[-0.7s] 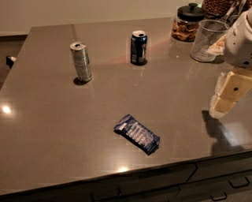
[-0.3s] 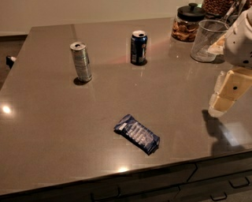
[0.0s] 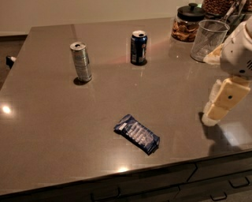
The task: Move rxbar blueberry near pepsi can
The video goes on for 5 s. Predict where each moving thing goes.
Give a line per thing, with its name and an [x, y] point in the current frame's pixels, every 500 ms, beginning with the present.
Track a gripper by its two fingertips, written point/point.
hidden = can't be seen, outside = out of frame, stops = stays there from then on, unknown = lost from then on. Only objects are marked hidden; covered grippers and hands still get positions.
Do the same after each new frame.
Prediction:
dark blue RXBAR blueberry bar: [137, 134] [137, 134] [137, 134] [137, 134] [137, 134] [138, 132] [141, 124] [146, 113] [151, 96] [155, 84] [153, 78]
white robot gripper with tan fingers: [206, 122]/[204, 60] [192, 137]/[191, 74] [166, 151]/[168, 88] [141, 162]/[144, 99] [135, 162]/[139, 102] [135, 155]/[140, 104] [138, 137]/[142, 108] [143, 119]/[146, 104] [147, 102]/[151, 90] [151, 88]/[154, 79] [149, 82]/[153, 74]

